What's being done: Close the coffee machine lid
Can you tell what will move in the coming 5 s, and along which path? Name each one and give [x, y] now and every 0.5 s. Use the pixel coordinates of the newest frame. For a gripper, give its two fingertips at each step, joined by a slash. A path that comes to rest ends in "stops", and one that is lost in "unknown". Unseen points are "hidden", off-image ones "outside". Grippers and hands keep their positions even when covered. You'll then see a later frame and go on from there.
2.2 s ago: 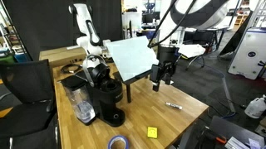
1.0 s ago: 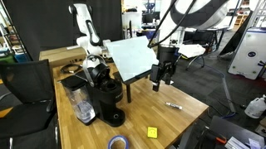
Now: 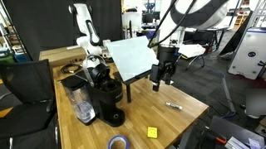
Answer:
black robot gripper: [155, 90]/[168, 84] [155, 89]/[167, 83] [154, 87]/[166, 81] [150, 81]/[162, 76] [138, 64]/[149, 63] [128, 51]/[138, 52] [124, 51]/[130, 53] [118, 54]/[123, 54] [112, 55]/[116, 55] [106, 52]/[109, 52] [99, 49]/[102, 50]

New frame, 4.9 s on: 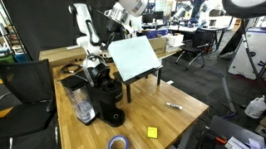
black coffee machine lid with silver handle: [97, 70] [97, 70] [96, 70] [96, 70] [97, 70] [97, 70] [97, 70] [99, 72] [101, 73] [103, 75] [104, 77]
black robot gripper: [102, 49]/[104, 50] [93, 50]/[95, 51] [90, 53]/[92, 54] [90, 52]/[91, 53] [90, 48]/[91, 49] [92, 51]/[94, 52] [94, 53]/[96, 54] [98, 56]/[100, 57] [103, 58]/[104, 59] [107, 60]/[108, 61] [112, 66]/[113, 67]

